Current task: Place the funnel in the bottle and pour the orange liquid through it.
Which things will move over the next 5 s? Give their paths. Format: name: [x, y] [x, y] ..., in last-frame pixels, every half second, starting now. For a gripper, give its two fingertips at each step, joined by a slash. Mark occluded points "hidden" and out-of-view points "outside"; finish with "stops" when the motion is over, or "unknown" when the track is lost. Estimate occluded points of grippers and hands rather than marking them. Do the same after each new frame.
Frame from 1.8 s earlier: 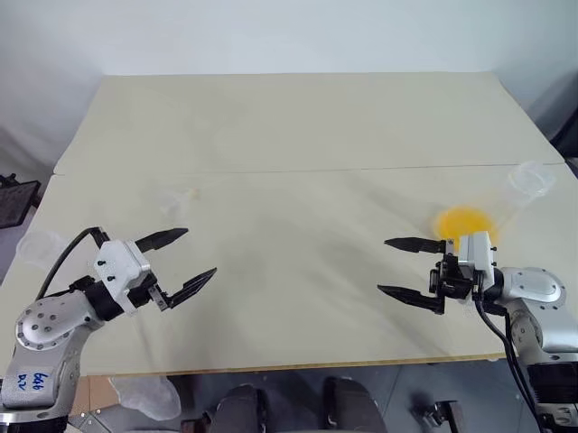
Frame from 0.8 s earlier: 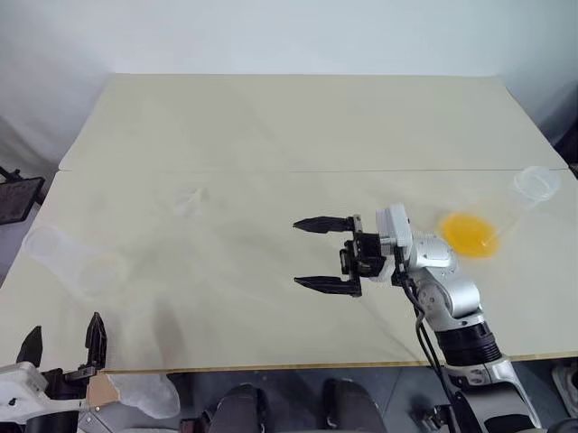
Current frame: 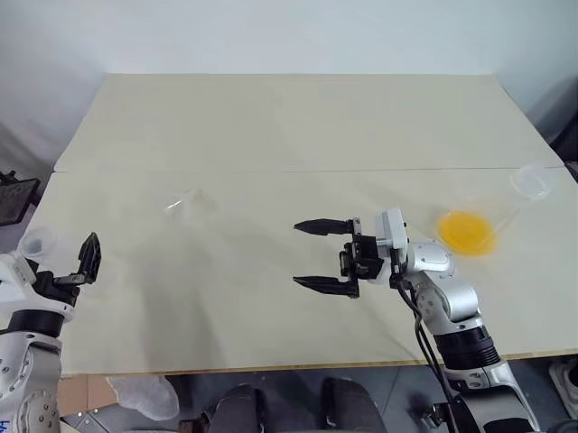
small translucent plastic flask: [77, 262] [157, 208] [254, 194] [303, 213] stops
clear plastic funnel: [183, 200] [183, 200] [183, 200] [183, 200] [191, 202] [212, 199] [235, 189] [218, 201] [198, 199] stops
left gripper: [33, 244]/[94, 232] [135, 183]/[179, 190] [253, 167]/[276, 188] [302, 188]/[317, 218] [255, 186]/[277, 222] [171, 207]/[207, 232] [153, 231]/[195, 244] [206, 193]/[241, 204] [183, 202]/[222, 209] [188, 198]/[227, 206] [189, 195]/[229, 203]
right gripper: [294, 226]/[293, 278] [340, 227]/[330, 273] [390, 232]/[367, 273] [408, 231]/[378, 269] [390, 219]/[364, 257] [355, 211]/[337, 251] [332, 210]/[321, 252] [344, 214]/[329, 253] stops

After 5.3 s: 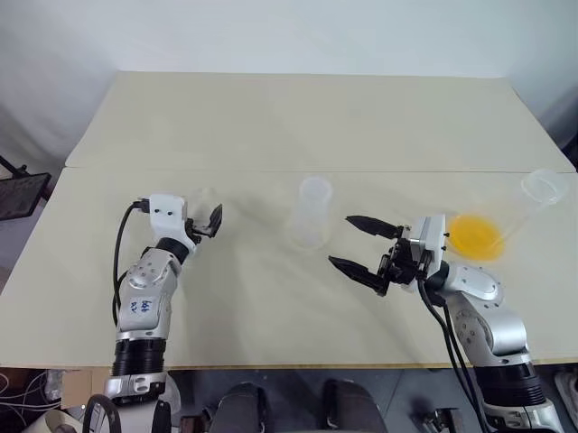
clear plastic funnel: [194, 198] [187, 199] [185, 198] [184, 196] [195, 198] [204, 193] [241, 168] [278, 143] [306, 168] [309, 151] [311, 171]
left gripper: [181, 198]/[221, 204] [174, 203]/[214, 210] [187, 196]/[226, 204] [194, 202]/[230, 211] [199, 199]/[230, 205] [205, 195]/[227, 200] [233, 173]/[245, 178] [260, 152]/[263, 157] [293, 168]/[295, 173] [294, 152]/[295, 157] [297, 169]/[294, 184]
right gripper: [345, 218]/[328, 257] [345, 223]/[327, 262] [343, 222]/[326, 261] [343, 221]/[325, 259] [342, 218]/[324, 256] [347, 217]/[328, 256] [369, 220]/[347, 260] [390, 223]/[367, 263] [398, 225]/[370, 262] [398, 223]/[368, 260] [397, 219]/[367, 257]

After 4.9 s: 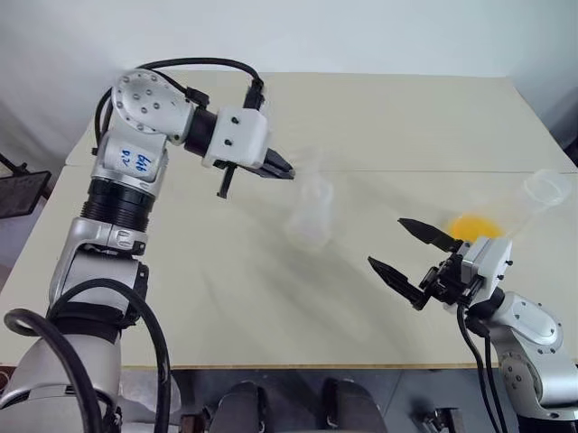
clear plastic funnel: [309, 169] [318, 182] [320, 181] [316, 181] [313, 181] [310, 181] [306, 181] stops
large clear conical flask: [493, 211] [493, 211] [493, 211] [493, 211] [493, 211] [491, 210] [478, 202] [449, 179] [389, 133] [369, 122] [359, 121]
left gripper: [294, 170]/[294, 177] [309, 165]/[294, 212] [245, 182]/[255, 224] [244, 188]/[257, 230] [247, 193]/[262, 236] [248, 196]/[265, 240] [247, 194]/[265, 237] [247, 190]/[266, 233] [247, 193]/[269, 232] stops
right gripper: [397, 219]/[368, 257] [397, 219]/[367, 257] [510, 233]/[460, 250] [529, 218]/[476, 225] [541, 202]/[486, 198] [541, 186]/[485, 177] [525, 176]/[472, 168] [483, 144]/[434, 146] [381, 88]/[352, 124] [337, 94]/[324, 148] [319, 109]/[312, 151]

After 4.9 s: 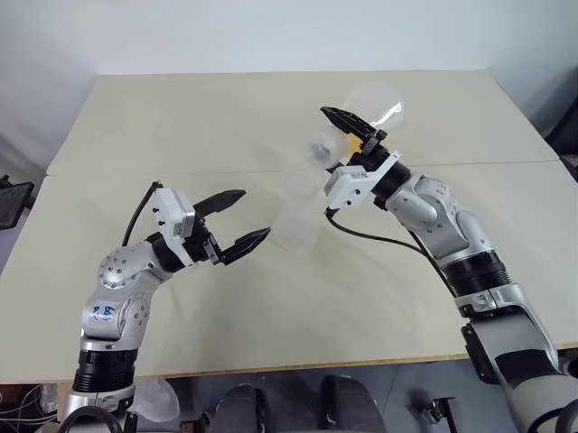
large clear conical flask: [359, 122] [359, 116] [359, 116] [362, 108] [357, 106] [354, 105] [357, 98] [360, 91] [355, 93] [361, 85] [364, 84]
right gripper: [321, 108]/[312, 151] [313, 112]/[309, 153] [312, 115]/[308, 153] [312, 110]/[312, 146] [307, 112]/[307, 144] [303, 115]/[305, 144] [305, 109]/[302, 136] [305, 103]/[303, 129] [302, 106]/[299, 131] [305, 100]/[301, 125] [307, 98]/[304, 123]

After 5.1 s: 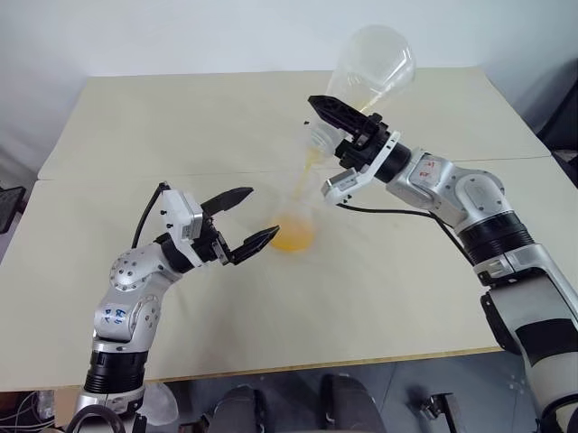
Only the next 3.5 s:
large clear conical flask: [365, 84] [361, 85] [357, 86] [362, 80] [411, 117] [446, 185] [460, 192] [460, 192]
left gripper: [254, 189]/[280, 226] [254, 187]/[280, 225] [255, 185]/[281, 223] [255, 185]/[281, 222] [254, 185]/[281, 222] [256, 181]/[282, 219] [255, 183]/[280, 221] [244, 182]/[270, 220]
right gripper: [308, 98]/[304, 123] [304, 101]/[302, 125] [301, 106]/[299, 128] [309, 88]/[303, 117] [411, 86]/[369, 106] [479, 146]/[435, 150] [486, 152]/[443, 155] [519, 91]/[473, 106]

